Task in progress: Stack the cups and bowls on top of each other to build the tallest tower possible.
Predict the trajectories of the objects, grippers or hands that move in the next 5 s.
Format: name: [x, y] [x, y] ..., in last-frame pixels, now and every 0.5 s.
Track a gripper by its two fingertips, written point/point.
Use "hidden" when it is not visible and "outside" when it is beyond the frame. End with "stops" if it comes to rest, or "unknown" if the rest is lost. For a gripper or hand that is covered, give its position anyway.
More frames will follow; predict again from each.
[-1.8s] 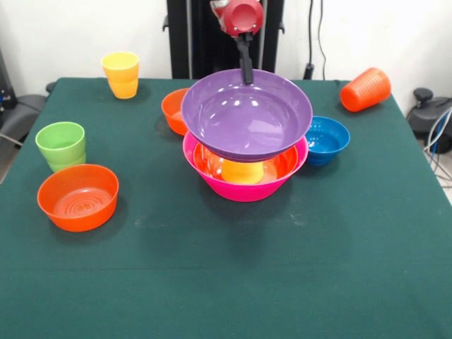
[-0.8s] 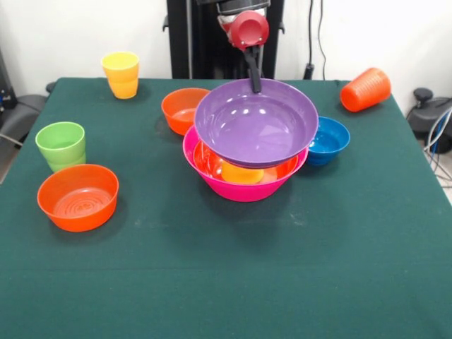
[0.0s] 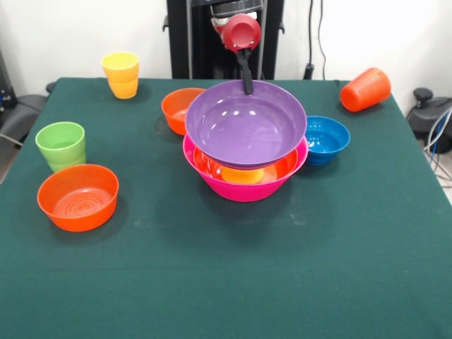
purple bowl: [246, 125] [242, 125] [250, 125] [257, 125] [261, 124] [259, 125] [213, 130] [214, 130] [241, 130] [260, 128] [257, 126]
gripper: [249, 93]/[247, 90] [245, 95]/[244, 92] [250, 98]/[248, 95] [253, 101]/[251, 98] [248, 100]/[247, 97] [242, 101]/[240, 98] [225, 101]/[223, 98] [224, 101]/[223, 98] [244, 100]/[243, 97] [259, 98]/[257, 95] [256, 96]/[254, 94]

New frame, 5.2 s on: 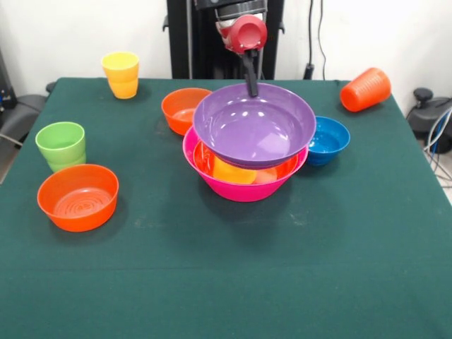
purple bowl: [254, 126] [245, 126] [240, 126] [239, 126] [239, 126] [238, 126] [222, 124] [218, 121] [226, 119] [227, 117] [230, 117]
gripper: [254, 96]/[252, 93] [247, 96]/[245, 93] [243, 96]/[242, 93] [241, 97]/[239, 94] [241, 97]/[239, 94] [240, 97]/[239, 94] [228, 94]/[227, 91] [225, 91]/[223, 88] [230, 90]/[229, 87] [232, 88]/[231, 85] [235, 88]/[233, 85]

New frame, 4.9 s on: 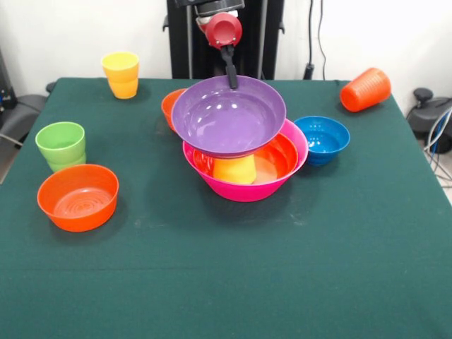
purple bowl: [229, 117] [234, 117] [239, 117] [249, 117] [257, 116] [256, 115] [253, 114] [249, 114] stops
gripper: [234, 88]/[232, 85] [238, 88]/[237, 85] [243, 88]/[242, 85] [250, 88]/[249, 85] [255, 88]/[254, 85] [252, 87]/[251, 84] [247, 86]/[246, 83] [243, 86]/[242, 83] stops

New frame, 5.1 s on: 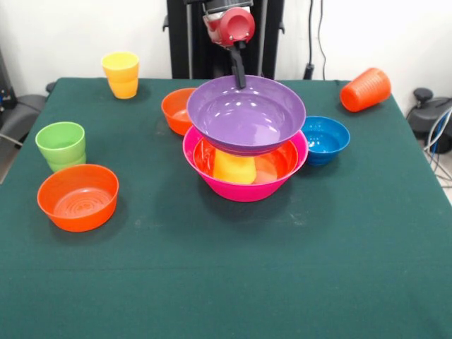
purple bowl: [246, 115] [241, 117] [222, 117] [230, 118] [235, 119] [233, 119] [233, 121] [236, 125] stops
gripper: [242, 88]/[240, 85] [237, 88]/[236, 85] [224, 88]/[222, 85] [229, 90]/[227, 87] [234, 92]/[233, 89] [232, 91]/[230, 88] [233, 91]/[230, 87] [241, 92]/[233, 84] [245, 92]/[236, 85] [244, 91]/[235, 85] [221, 89]/[217, 83]

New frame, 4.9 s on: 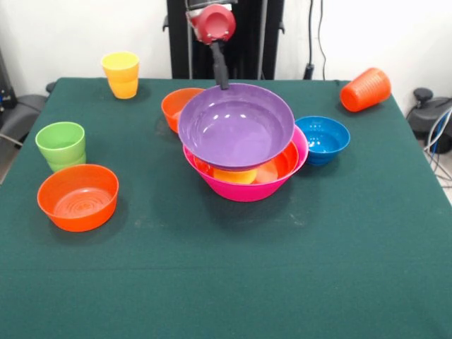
gripper: [225, 89]/[220, 84] [209, 87]/[206, 80] [201, 85]/[200, 78] [163, 66]/[166, 55] [119, 65]/[123, 52] [111, 107]/[112, 88] [153, 155]/[153, 133] [143, 162]/[146, 141] [133, 163]/[138, 143] [125, 167]/[130, 145] [116, 174]/[121, 151]

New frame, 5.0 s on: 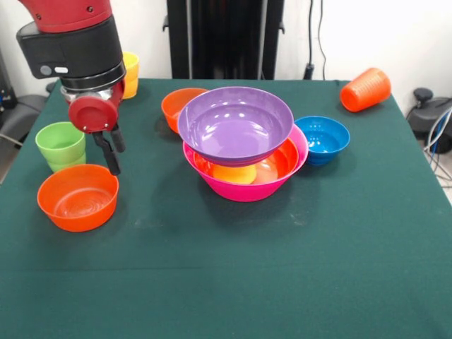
gripper: [116, 174]/[121, 151] [116, 176]/[120, 153] [117, 177]/[119, 154] [116, 177]/[119, 154] [116, 178]/[118, 154] [114, 179]/[117, 156] [114, 188]/[117, 166] [124, 194]/[126, 172] [126, 194]/[128, 171] [118, 190]/[123, 170] [97, 161]/[109, 142]

